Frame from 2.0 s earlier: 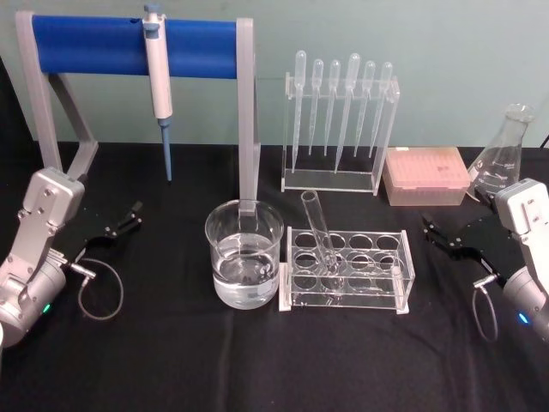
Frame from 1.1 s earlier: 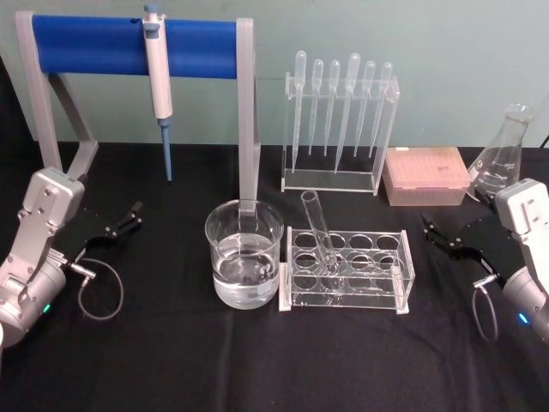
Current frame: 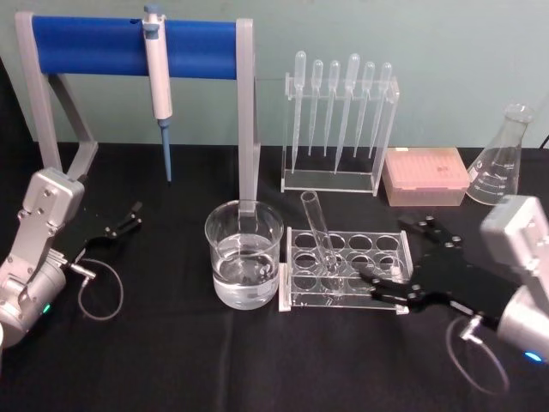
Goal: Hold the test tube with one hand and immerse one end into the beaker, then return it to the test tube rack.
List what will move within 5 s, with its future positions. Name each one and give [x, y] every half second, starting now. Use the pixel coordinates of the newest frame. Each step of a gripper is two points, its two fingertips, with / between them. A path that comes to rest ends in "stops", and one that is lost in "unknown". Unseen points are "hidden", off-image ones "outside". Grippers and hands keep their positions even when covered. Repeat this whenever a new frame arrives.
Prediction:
clear glass test tube: [323, 245] [323, 245] [323, 245] [327, 233] [331, 219] [338, 200] [344, 181] stops
robot's right gripper: [365, 274]/[403, 226] [303, 256]/[339, 207] [290, 236]/[321, 198] [300, 221]/[313, 206] [314, 192]/[324, 182] [330, 145]/[342, 137] stops

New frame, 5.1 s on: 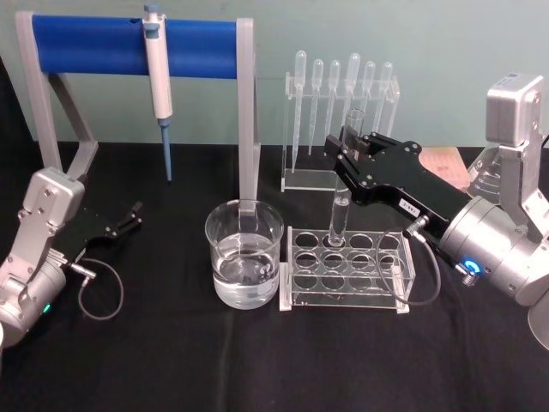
clear glass test tube: [346, 179] [346, 179] [346, 179] [346, 179] [346, 179] [346, 179] [346, 179] [329, 167] [286, 150] [247, 178] [242, 216]
robot's right gripper: [330, 147]/[341, 140] [330, 147]/[341, 140] [330, 147]/[341, 140] [330, 147]/[341, 140] [330, 147]/[341, 140] [330, 147]/[341, 140] [330, 147]/[341, 140] [326, 143]/[337, 136] [262, 114]/[274, 105] [223, 152]/[233, 143] [224, 197]/[233, 188]

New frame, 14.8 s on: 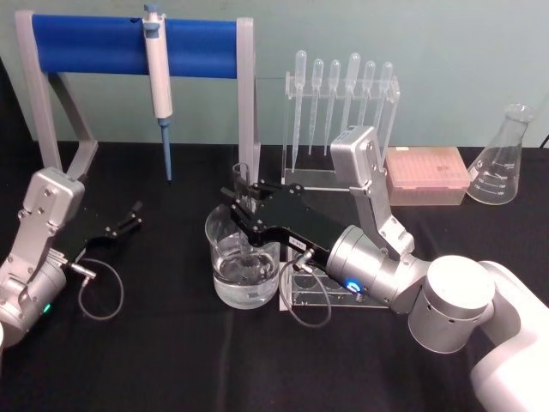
clear glass test tube: [244, 221] [244, 221] [244, 221] [244, 221] [244, 221] [244, 221] [244, 221] [244, 221] [244, 221] [244, 214] [272, 191]
robot's right gripper: [226, 198]/[236, 190] [226, 198]/[236, 190] [226, 198]/[236, 190] [226, 198]/[236, 190] [226, 198]/[236, 190] [226, 198]/[236, 190] [226, 198]/[236, 190] [226, 198]/[236, 190] [226, 198]/[236, 190] [226, 198]/[236, 190] [225, 143]/[236, 133]

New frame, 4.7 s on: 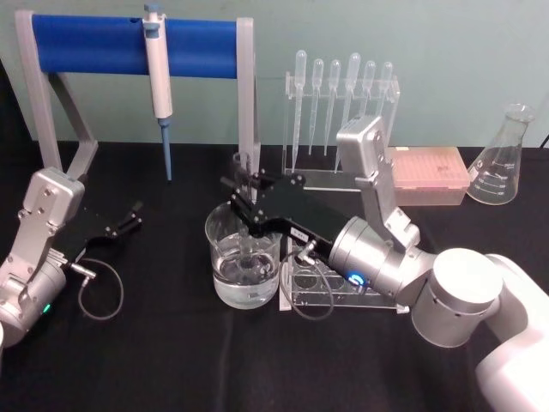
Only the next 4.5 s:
clear glass test tube: [244, 210] [290, 178] [329, 162] [338, 200] [332, 220] [328, 238] stops
robot's right gripper: [226, 188]/[236, 179] [238, 112]/[250, 101] [316, 132]/[328, 123] [321, 171]/[333, 162] [315, 196]/[326, 187] [307, 215]/[319, 205] [318, 250]/[349, 222] [409, 232]/[461, 208] [440, 236]/[494, 225] [441, 233]/[495, 221]

